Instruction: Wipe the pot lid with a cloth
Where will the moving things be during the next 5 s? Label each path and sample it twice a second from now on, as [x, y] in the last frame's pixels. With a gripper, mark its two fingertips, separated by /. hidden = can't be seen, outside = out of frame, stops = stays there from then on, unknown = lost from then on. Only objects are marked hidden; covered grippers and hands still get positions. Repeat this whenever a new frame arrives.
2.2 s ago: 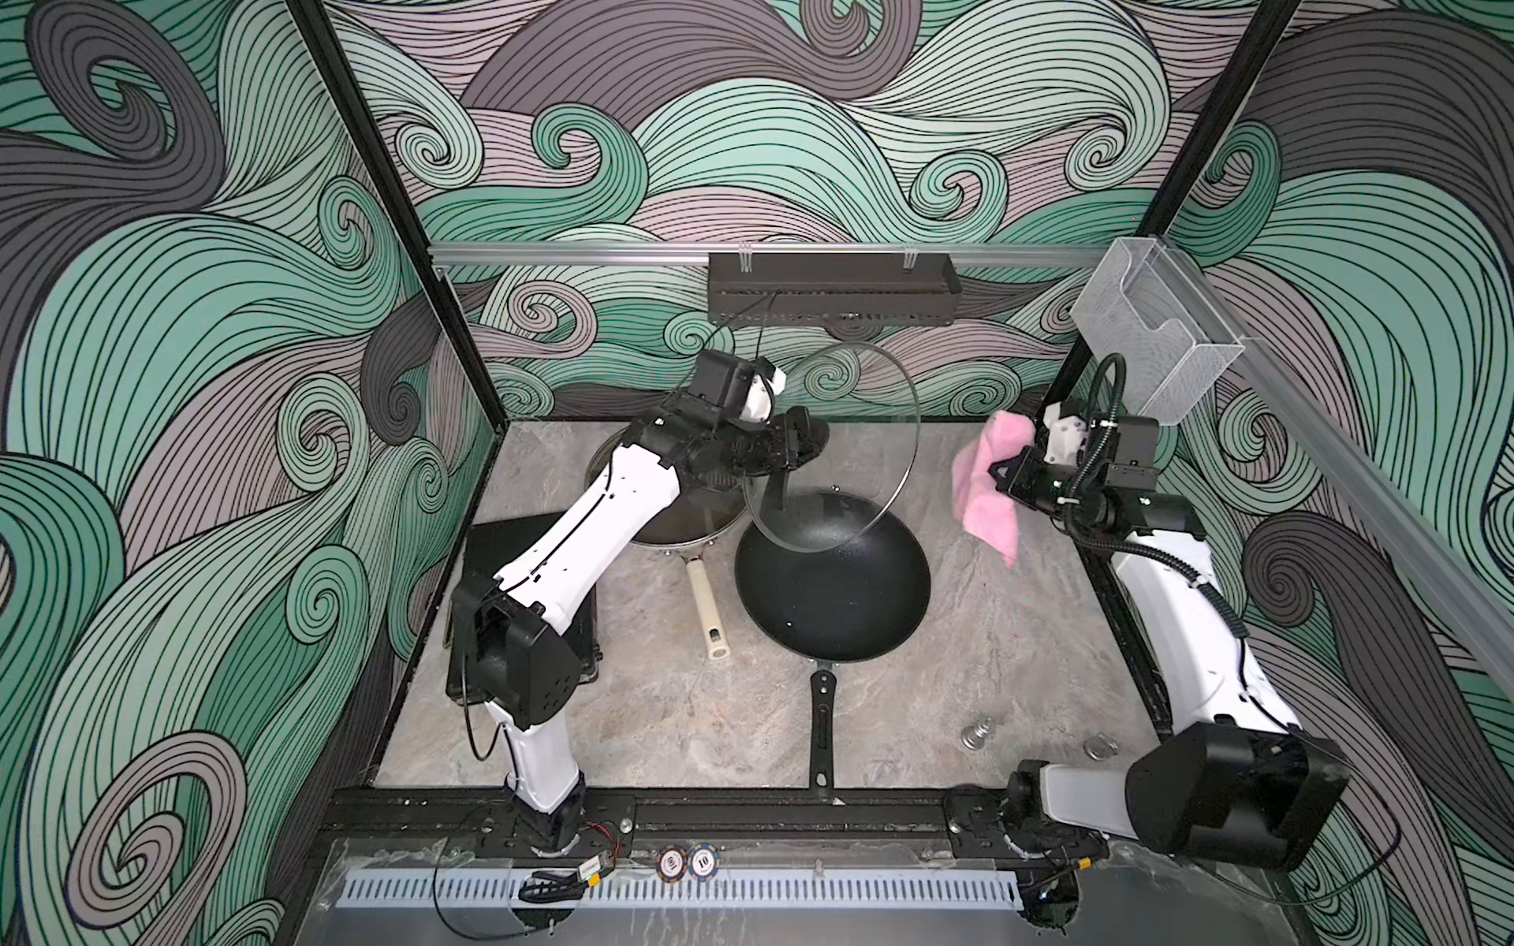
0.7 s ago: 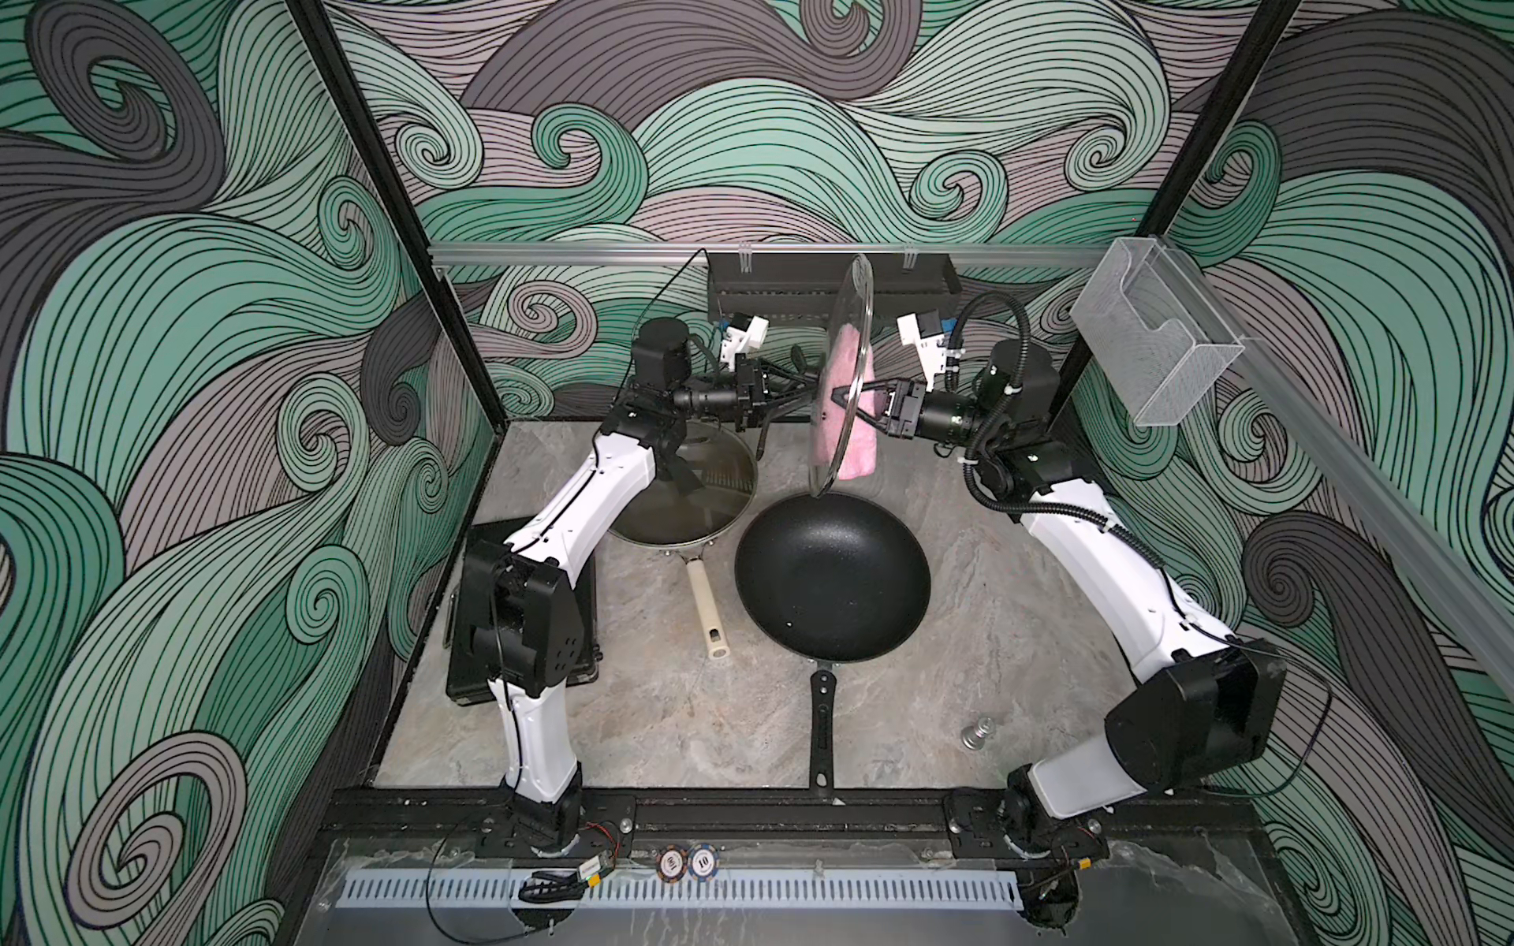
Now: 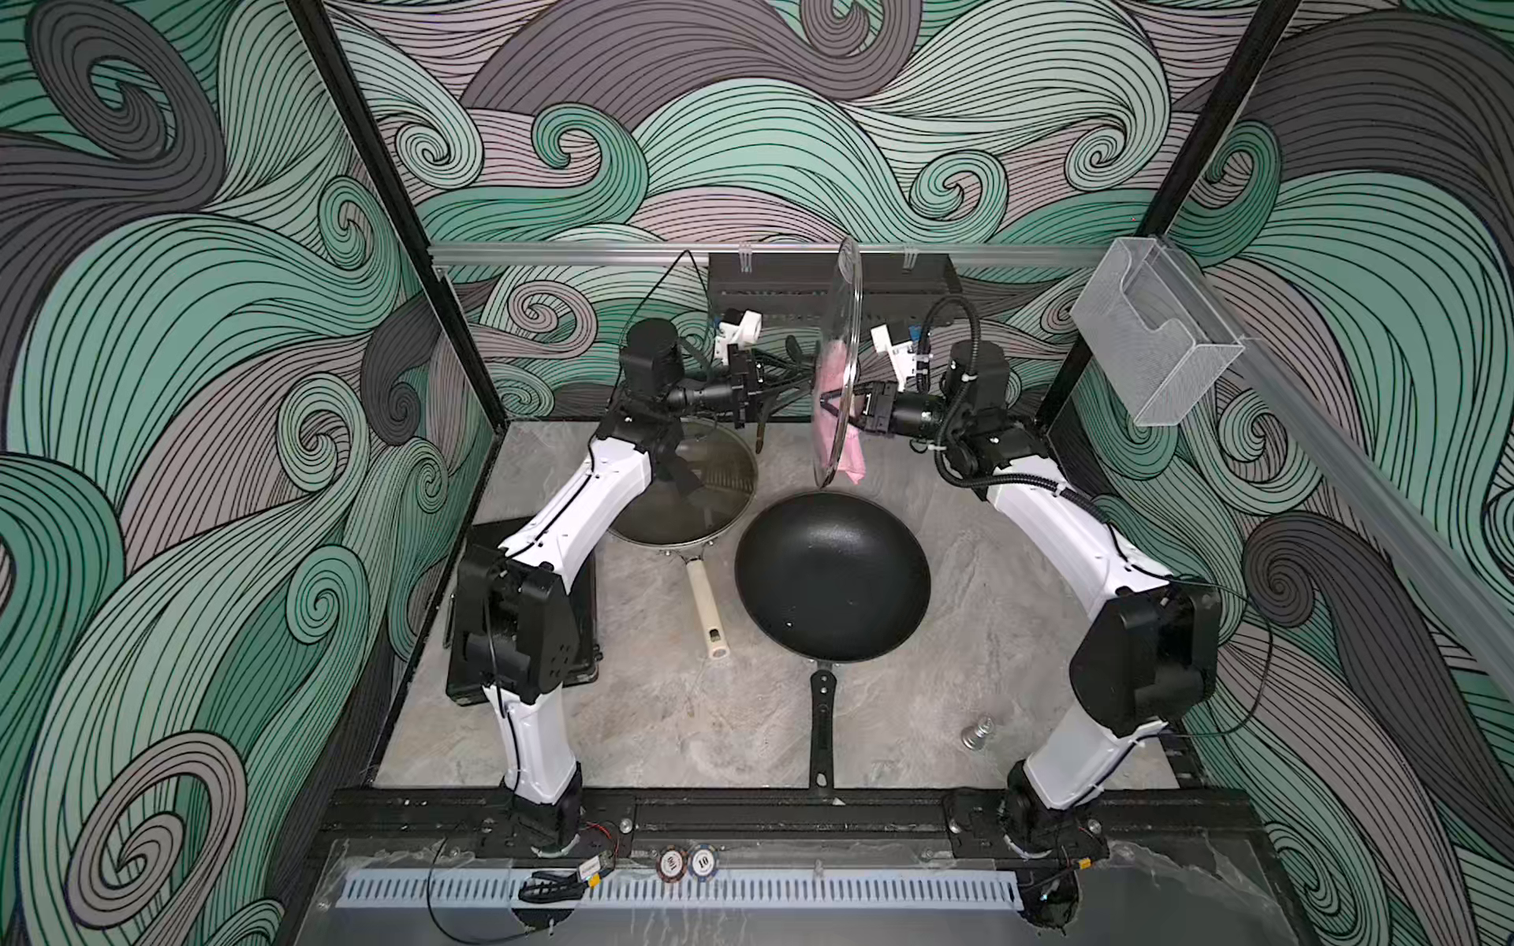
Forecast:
glass pot lid: [840, 364] [844, 366] [845, 375] [851, 358] [854, 368] [854, 393] [812, 398] [802, 461] [827, 502] [840, 514] [834, 469]
pink cloth: [837, 412] [859, 411] [856, 396] [859, 415] [865, 406] [868, 374] [914, 405] [898, 448] [876, 451] [853, 440] [875, 445]
robot's left gripper: [812, 386]/[814, 375] [823, 385]/[824, 376] [816, 423]/[818, 412] [826, 374]/[827, 364] [832, 387]/[832, 377] [824, 419]/[829, 412] [773, 403]/[787, 400] [784, 454]/[799, 462] [792, 494]/[801, 510] [815, 504]/[821, 522] [809, 480]/[820, 495]
robot's right gripper: [817, 400]/[817, 401] [835, 397]/[835, 397] [836, 358]/[836, 358] [837, 405]/[838, 405] [845, 381]/[845, 381] [856, 353]/[856, 353] [924, 382]/[924, 382] [870, 431]/[871, 431] [862, 428]/[863, 429] [812, 419]/[813, 419] [869, 421]/[869, 422]

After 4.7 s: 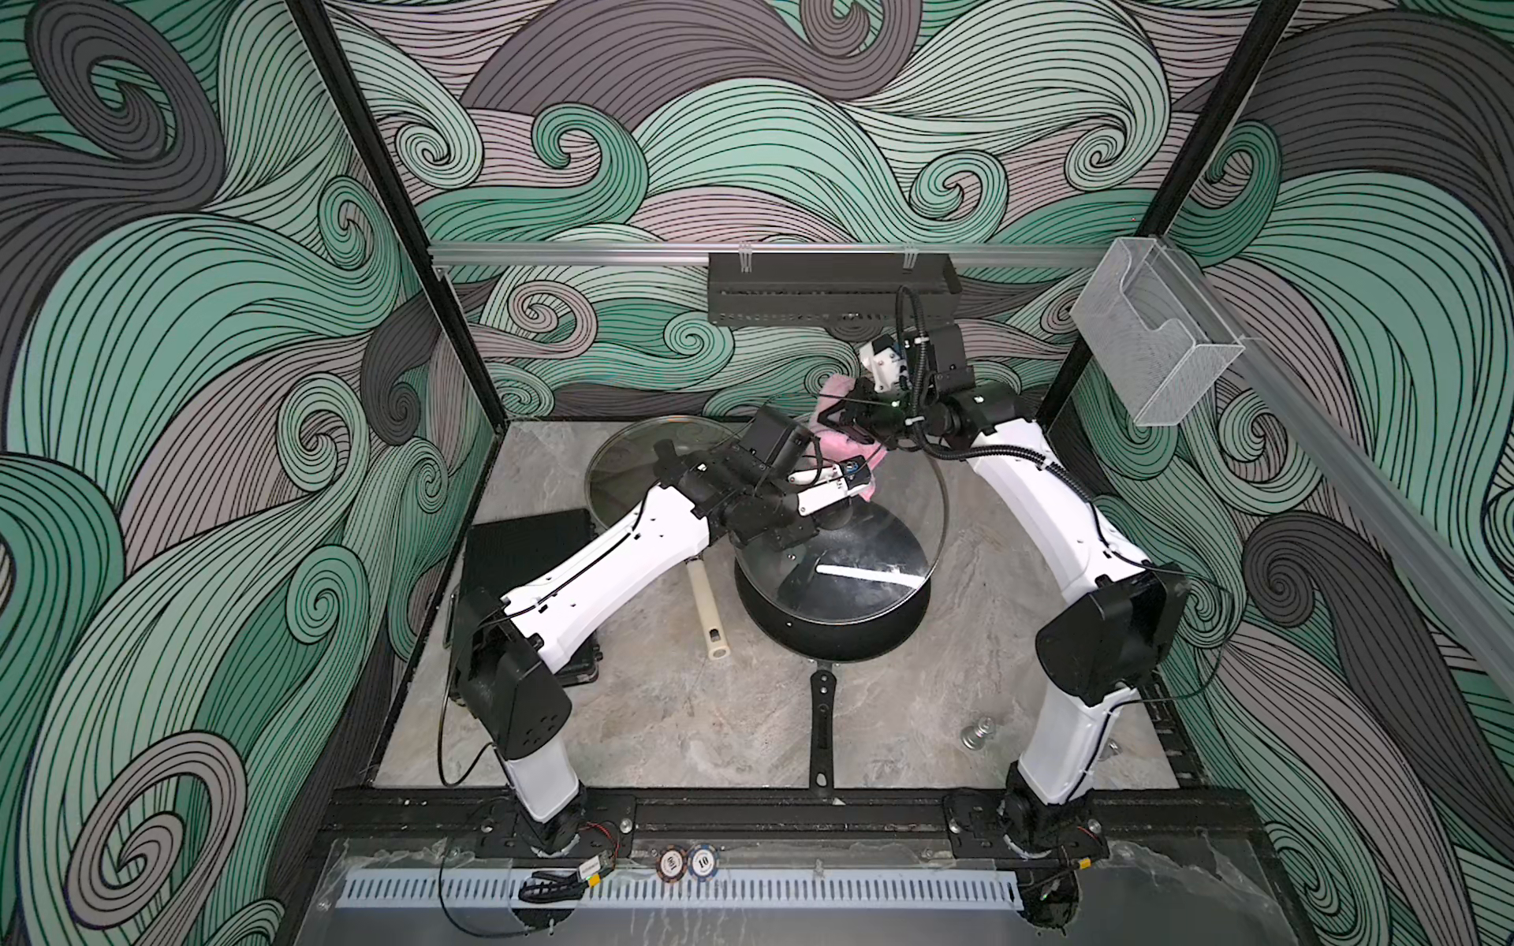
glass pot lid: [840, 513] [830, 440] [799, 427] [791, 415] [790, 425] [772, 388] [776, 407] [819, 459] [824, 509] [845, 538] [857, 546]
pink cloth: [847, 438] [894, 449] [857, 456] [847, 452] [852, 434] [839, 446] [833, 471] [890, 423] [856, 453] [836, 479] [857, 466]
robot's left gripper: [812, 501]/[818, 519] [810, 442]/[825, 451] [787, 439]/[804, 433] [777, 429]/[792, 418] [788, 449]/[805, 441] [762, 398]/[771, 381] [773, 420]/[783, 404] [800, 471]/[818, 475] [797, 506]/[804, 523] [823, 524]/[825, 542] [837, 526]/[840, 544]
robot's right gripper: [821, 418]/[822, 419] [881, 429]/[882, 429] [837, 439]/[837, 439] [829, 444]/[830, 444] [853, 389]/[854, 390] [823, 435]/[823, 435] [825, 451]/[825, 451] [873, 394]/[874, 395] [830, 430]/[831, 431] [765, 471]/[766, 471] [798, 463]/[799, 463]

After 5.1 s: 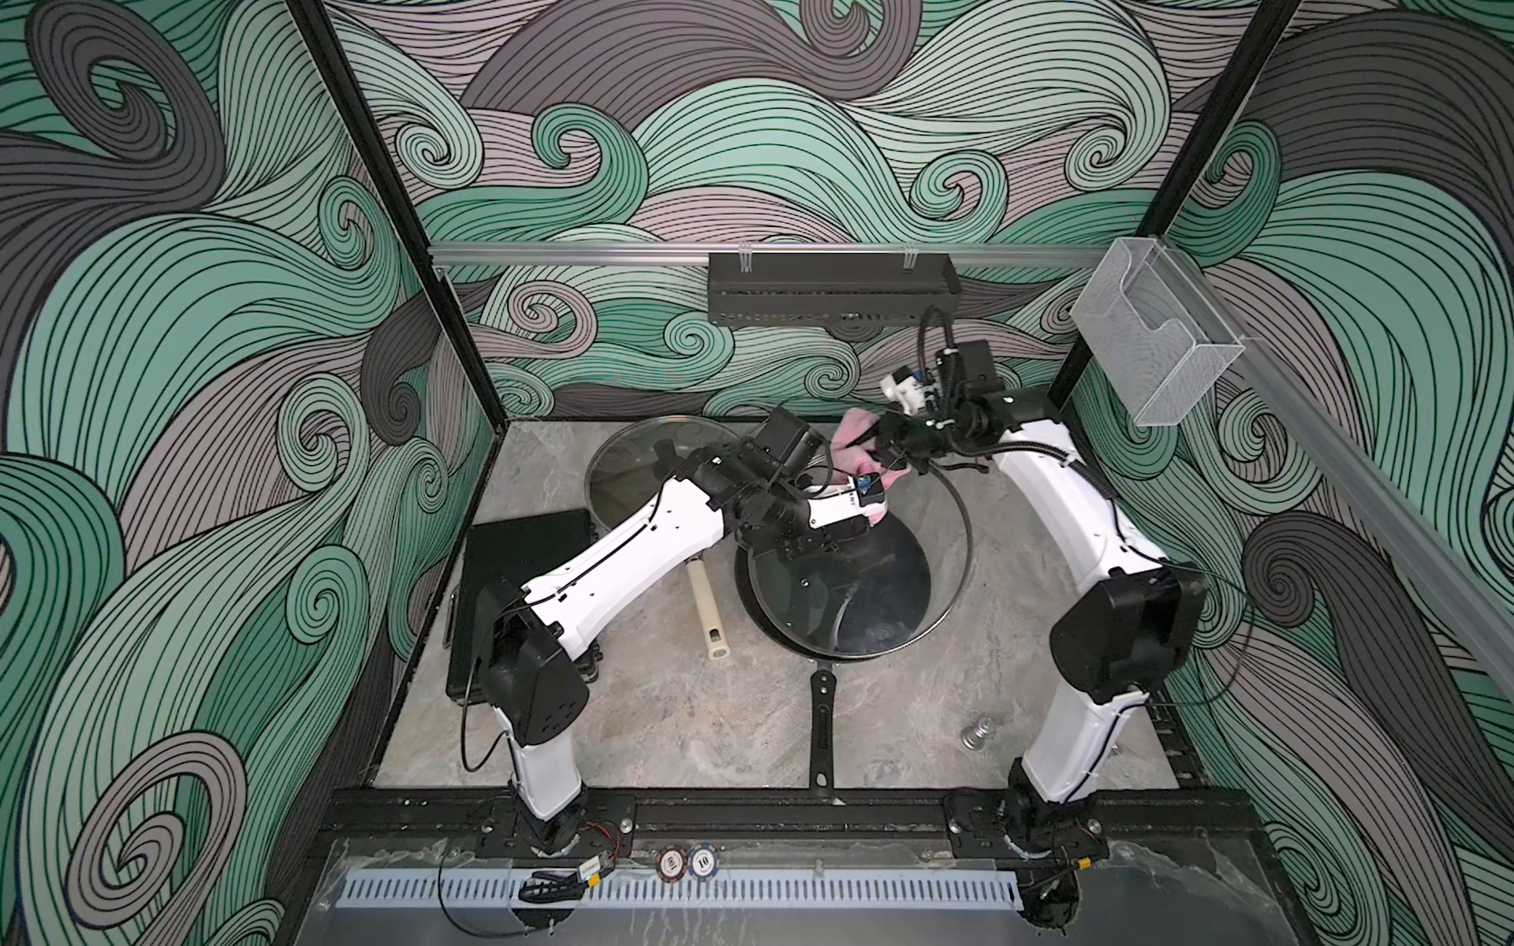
glass pot lid: [859, 546] [857, 512] [854, 503] [847, 531] [842, 556] [839, 568] stops
pink cloth: [866, 459] [907, 468] [944, 495] [973, 551] [995, 596] [991, 594] [985, 596] [977, 604] [971, 608] [968, 614] [965, 623]
robot's left gripper: [833, 529]/[837, 546] [824, 505]/[834, 520] [840, 487]/[858, 494] [819, 511]/[837, 508] [830, 552]/[847, 551] [829, 564]/[847, 564] [830, 572]/[848, 572] [828, 571]/[846, 571] [827, 567]/[844, 568] [815, 559]/[859, 563] [807, 492]/[870, 495]
robot's right gripper: [842, 453]/[842, 453] [892, 455]/[892, 456] [956, 463]/[956, 463] [997, 541]/[998, 541] [999, 565]/[1000, 565] [990, 569]/[991, 569] [986, 561]/[987, 561] [972, 577]/[973, 578] [967, 577]/[968, 577] [966, 581]/[967, 582] [966, 556]/[1022, 580]

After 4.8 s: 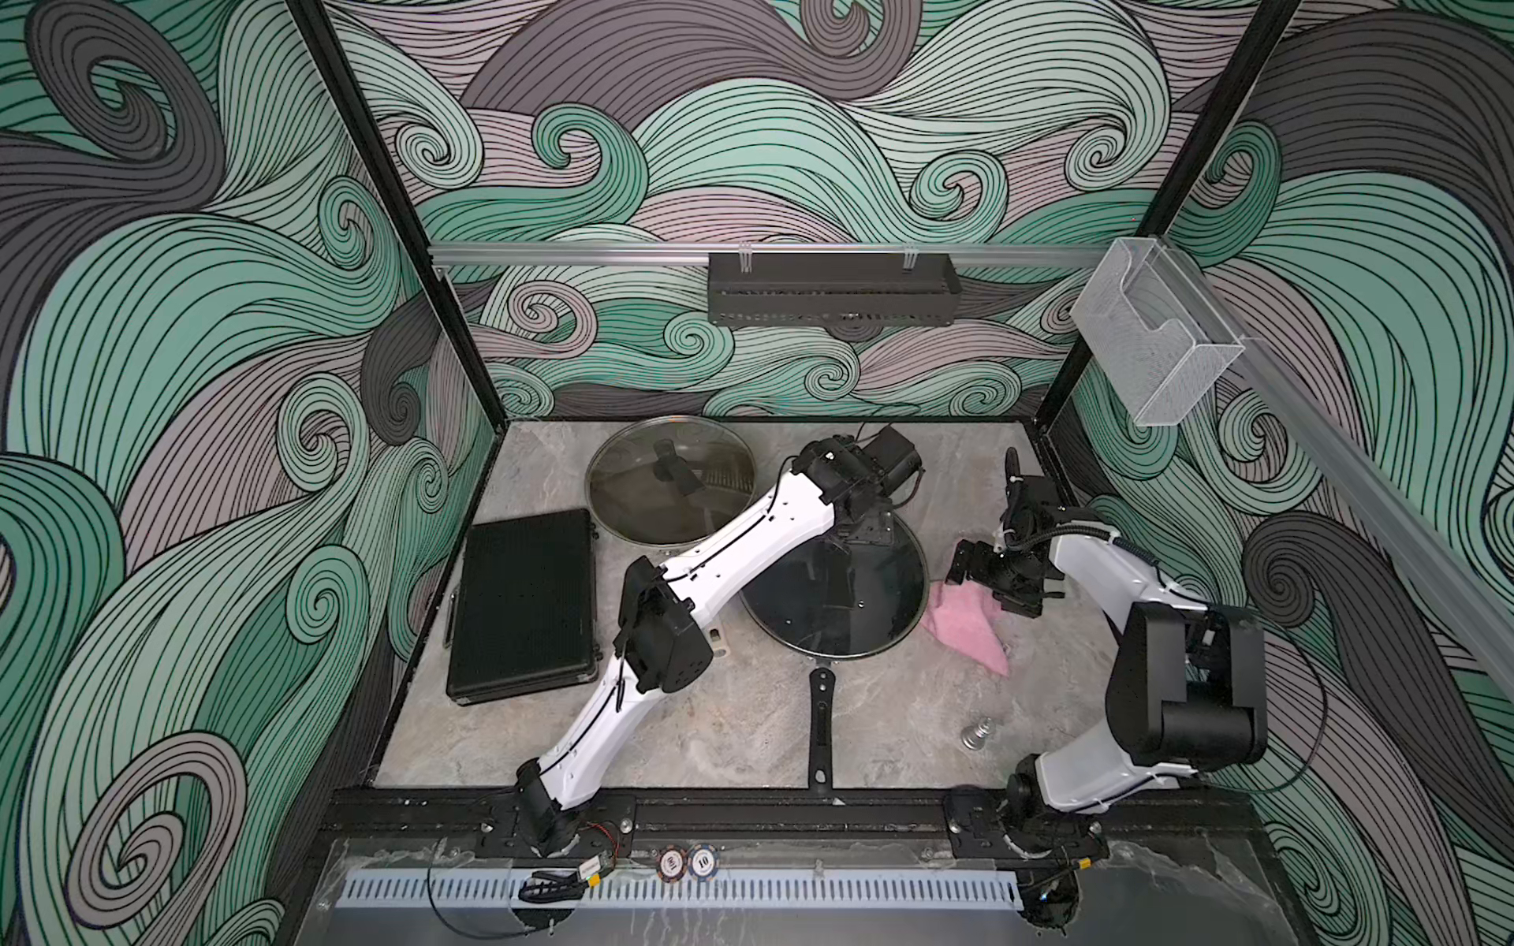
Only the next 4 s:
robot's left gripper: [810, 528]/[869, 532] [733, 412]/[803, 416] [469, 462]/[537, 446] [488, 551]/[549, 533] [527, 563]/[584, 548] [548, 550]/[602, 541] stops
robot's right gripper: [948, 581]/[997, 603] [990, 518]/[1047, 544] [990, 546]/[1049, 560] [952, 551]/[1009, 553] [944, 542]/[999, 544] stops

